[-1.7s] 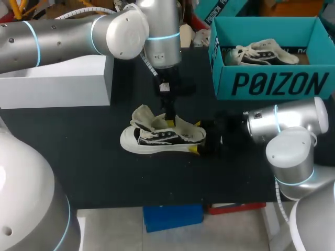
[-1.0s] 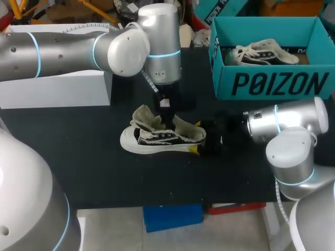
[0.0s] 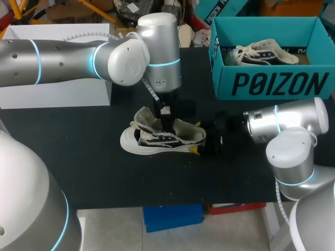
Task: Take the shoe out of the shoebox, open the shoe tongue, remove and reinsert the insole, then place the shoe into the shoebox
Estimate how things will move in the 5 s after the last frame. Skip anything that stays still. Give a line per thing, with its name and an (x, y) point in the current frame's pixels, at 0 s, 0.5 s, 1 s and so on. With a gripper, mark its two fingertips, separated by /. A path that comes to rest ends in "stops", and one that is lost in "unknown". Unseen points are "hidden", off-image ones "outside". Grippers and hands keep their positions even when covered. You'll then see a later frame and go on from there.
robot's left gripper: (173, 148)/(173, 148) (172, 144)/(171, 150) (169, 142)/(168, 148) (169, 140)/(169, 146) (168, 138)/(167, 146) (167, 132)/(167, 139) (165, 136)/(166, 137) (166, 138)/(165, 139) (168, 141)/(168, 142) (174, 137)/(174, 137) (174, 137)/(174, 137)

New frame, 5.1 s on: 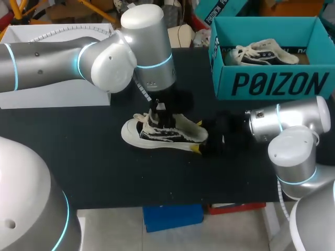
blue insole: hidden hidden (169, 135) (169, 135) (169, 135) (169, 135) (170, 134) (171, 134) (172, 133) (178, 129) (192, 116)
robot's left gripper: (174, 136)/(174, 136) (171, 130)/(171, 130) (170, 135)/(170, 136) (169, 133)/(165, 143) (172, 134)/(170, 142) (178, 132)/(177, 138) (184, 133)/(184, 137) (191, 133)/(190, 137) (192, 134)/(192, 136) (191, 128)/(191, 130) (200, 106)/(200, 108)

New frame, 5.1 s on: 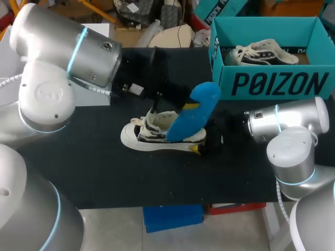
blue insole: (195, 113) (176, 104) (174, 107) (175, 104) (183, 94) (188, 88) (192, 82) (194, 79) stops
robot's left gripper: (199, 102)/(199, 104) (178, 92)/(177, 94) (174, 94)/(173, 96) (171, 80)/(170, 81) (179, 64)/(179, 65) (186, 49)/(185, 51) (185, 52)/(184, 54) stops
robot's right gripper: (189, 148)/(191, 131) (189, 148)/(192, 131) (189, 148)/(192, 131) (189, 148)/(192, 131) (189, 148)/(192, 131) (189, 148)/(192, 131) (189, 148)/(191, 131) (195, 152)/(198, 133) (197, 149)/(199, 130) (191, 145)/(192, 126) (187, 150)/(188, 130)

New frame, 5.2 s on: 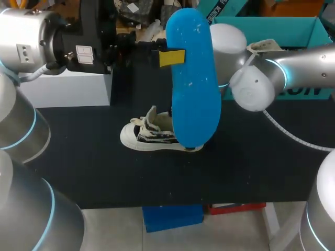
robot's right gripper: (186, 150)/(187, 130) (185, 151)/(186, 131) (184, 151)/(187, 131) (188, 150)/(193, 129) (192, 147)/(196, 127) (194, 149)/(197, 129) (196, 148)/(197, 127) (203, 145)/(204, 125) (198, 133)/(198, 116) (184, 131)/(184, 119) (176, 129)/(176, 117)

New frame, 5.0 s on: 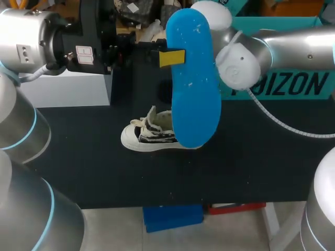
black and white canvas sneaker: (163, 132) (163, 132) (163, 132) (164, 132) (169, 128) (174, 116) (178, 100) (173, 105) (169, 110) (167, 112) (171, 118)
robot's right gripper: (176, 129)/(176, 117) (171, 131)/(170, 121) (167, 130)/(167, 126) (167, 128)/(167, 127) (168, 129)/(168, 128) (185, 106)/(185, 106) (187, 100)/(188, 100) (186, 102)/(186, 102) (181, 107)/(181, 107) (179, 111)/(180, 111) (183, 121)/(183, 121)

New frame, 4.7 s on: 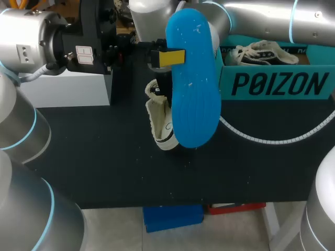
black and white canvas sneaker: (167, 113) (173, 121) stops
blue insole: (194, 79) (194, 79) (194, 79) (194, 79) (194, 79) (194, 79) (194, 79) (194, 79) (194, 88) (189, 108) (192, 114)
robot's left gripper: (184, 53)/(184, 55) (184, 53)/(184, 55) (184, 53)/(184, 55) (184, 53)/(184, 55) (184, 53)/(184, 55) (184, 53)/(184, 55) (184, 53)/(184, 55) (184, 53)/(184, 55) (187, 74)/(187, 76) (181, 98)/(180, 99) (187, 100)/(186, 103)
robot's right gripper: (179, 112)/(179, 112) (185, 123)/(185, 123) (176, 114)/(192, 117) (177, 102)/(202, 109) (183, 88)/(204, 102) (185, 79)/(200, 96) (185, 75)/(194, 95) (188, 75)/(192, 94) stops

